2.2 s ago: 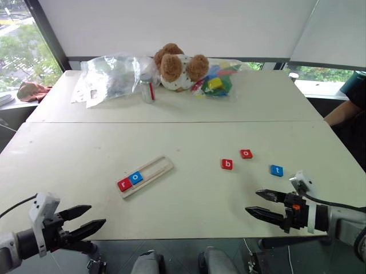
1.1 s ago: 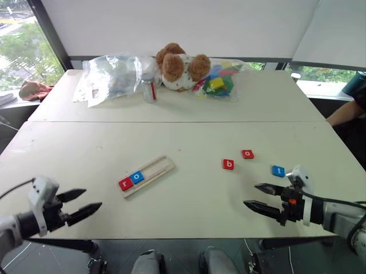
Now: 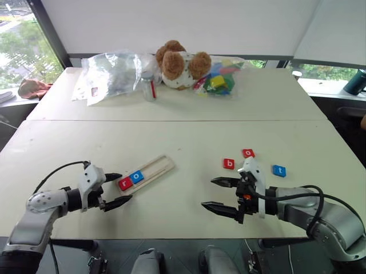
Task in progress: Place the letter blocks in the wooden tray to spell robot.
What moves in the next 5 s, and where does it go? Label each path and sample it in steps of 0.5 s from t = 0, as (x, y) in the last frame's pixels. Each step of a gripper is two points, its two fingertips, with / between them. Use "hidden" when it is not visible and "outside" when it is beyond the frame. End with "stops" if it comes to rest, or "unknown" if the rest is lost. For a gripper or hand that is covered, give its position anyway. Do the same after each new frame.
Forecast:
wooden tray: (145, 177) (149, 174) (171, 175) (187, 176) (188, 176) stops
red letter r block: (125, 184) (129, 181) (150, 177) (167, 174) (167, 174) stops
blue letter o block: (136, 178) (140, 175) (162, 174) (178, 173) (178, 174) stops
red letter b block: (228, 164) (230, 164) (230, 164) (229, 164) (228, 163) (229, 163) (235, 168) (248, 179) (253, 183) (257, 185) (257, 184)
left gripper: (122, 175)/(133, 196) (127, 174)/(137, 192) (150, 170)/(155, 188) (168, 166)/(168, 187) (160, 162)/(162, 187) (146, 158)/(151, 183) (148, 159)/(153, 185) (161, 163)/(162, 191) (157, 163)/(158, 191) (152, 168)/(153, 196) (151, 167)/(154, 194)
right gripper: (210, 181)/(201, 204) (211, 179)/(201, 201) (242, 170)/(225, 184) (256, 161)/(235, 167) (240, 160)/(219, 164) (236, 162)/(218, 163) (241, 165)/(226, 165) (255, 173)/(236, 171) (258, 168)/(242, 181) (252, 171)/(247, 194) (254, 176)/(252, 194)

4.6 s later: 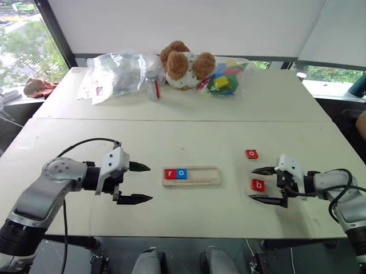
red letter b block: (258, 185) (257, 184) (224, 176) (196, 169) (189, 171) (187, 172) (192, 170) (189, 175) stops
left gripper: (151, 170)/(153, 197) (150, 166)/(154, 193) (145, 168)/(149, 194) (142, 168)/(146, 194) (144, 167)/(149, 193) (145, 167)/(150, 192) (146, 166)/(152, 190) (146, 166)/(152, 190) (147, 166)/(153, 190) stops
right gripper: (251, 172)/(248, 196) (255, 177)/(253, 193) (222, 170)/(221, 184) (194, 163)/(193, 175) (187, 164)/(187, 177) (185, 166)/(186, 178) (190, 163)/(190, 175) (188, 168)/(188, 182) (185, 168)/(185, 182) (185, 167)/(185, 180) (184, 162)/(184, 183)

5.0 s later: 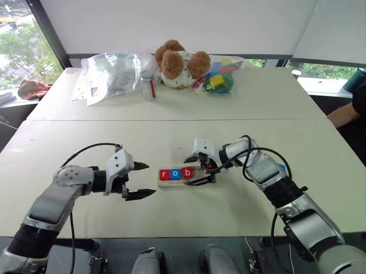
red letter o block: hidden hidden hidden (248, 153) (245, 151) (247, 151) (246, 160) (241, 171) (240, 176) (239, 175) (231, 172)
left gripper: (150, 167)/(156, 191) (150, 164)/(157, 188) (151, 162)/(157, 186) (157, 159)/(163, 184) (172, 157)/(176, 185) (167, 158)/(172, 185) (167, 161)/(171, 188) (168, 161)/(171, 189) (162, 160)/(165, 187) (155, 165)/(157, 193) (154, 167)/(156, 195)
right gripper: (184, 162)/(184, 183) (190, 152)/(188, 173) (197, 142)/(192, 162) (215, 137)/(204, 152) (253, 150)/(234, 149) (254, 152)/(238, 153) (255, 154)/(240, 159) (258, 128)/(236, 138) (247, 139)/(234, 158) (241, 158)/(234, 175) (231, 167)/(228, 179)

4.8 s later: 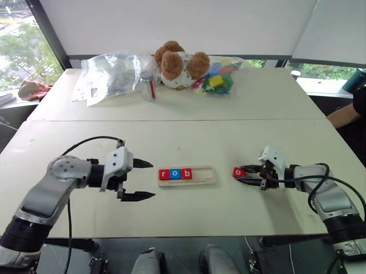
red letter o block: (238, 172) (219, 172) (200, 172) (196, 172) (194, 172) stops
blue letter t block: hidden hidden hidden hidden hidden hidden hidden (277, 169) (276, 168) (274, 168) (252, 168)
left gripper: (154, 166)/(156, 194) (155, 169)/(157, 197) (156, 172)/(158, 200) (158, 168)/(161, 196) (160, 165)/(164, 193) (161, 164)/(165, 191) (162, 163)/(166, 190) (173, 160)/(176, 190) (178, 159)/(181, 189) stops
right gripper: (239, 168)/(235, 179) (218, 167)/(217, 178) (198, 166)/(199, 178) (194, 166)/(195, 178) (192, 162)/(193, 178) (190, 156)/(192, 180) (192, 154)/(194, 178) (239, 132)/(224, 150) (261, 147)/(243, 156) (273, 162)/(258, 166) (259, 163)/(245, 168)

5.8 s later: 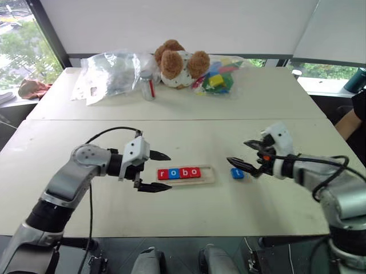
blue letter t block: (237, 173) (236, 172) (235, 172) (218, 167) (209, 167) (206, 169) (204, 170) stops
left gripper: (171, 159)/(172, 187) (164, 162)/(165, 190) (161, 161)/(162, 190) (153, 162)/(155, 190) (151, 163)/(154, 190) (154, 162)/(157, 189) (156, 162)/(160, 188) (157, 161)/(161, 187) (157, 159)/(161, 185) (153, 159)/(157, 185) (145, 160)/(151, 184)
right gripper: (244, 143)/(226, 158) (238, 162)/(237, 185) (234, 167)/(235, 181) (217, 161)/(219, 173) (207, 161)/(210, 173) (204, 164)/(207, 176) (202, 164)/(204, 177) (199, 161)/(202, 182) (200, 158)/(204, 181) (203, 155)/(205, 177) (208, 148)/(208, 170)

